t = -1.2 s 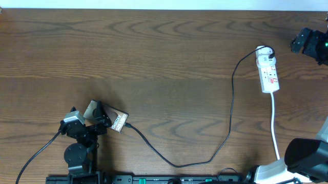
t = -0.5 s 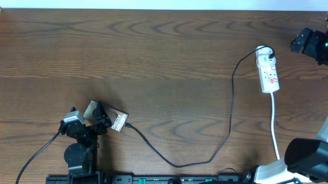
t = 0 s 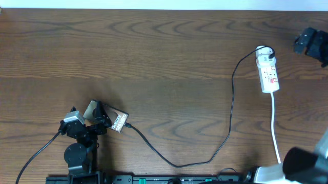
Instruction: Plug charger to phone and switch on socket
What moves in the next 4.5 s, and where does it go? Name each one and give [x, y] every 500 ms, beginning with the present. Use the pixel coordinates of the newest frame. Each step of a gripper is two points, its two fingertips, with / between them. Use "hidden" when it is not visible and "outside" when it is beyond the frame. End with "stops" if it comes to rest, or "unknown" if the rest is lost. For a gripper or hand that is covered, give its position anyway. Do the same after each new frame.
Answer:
robot's right gripper: [295, 42]/[325, 54] [308, 29]/outside [255, 55]/[291, 53] [242, 90]/[273, 88] [236, 105]/[265, 104] stops

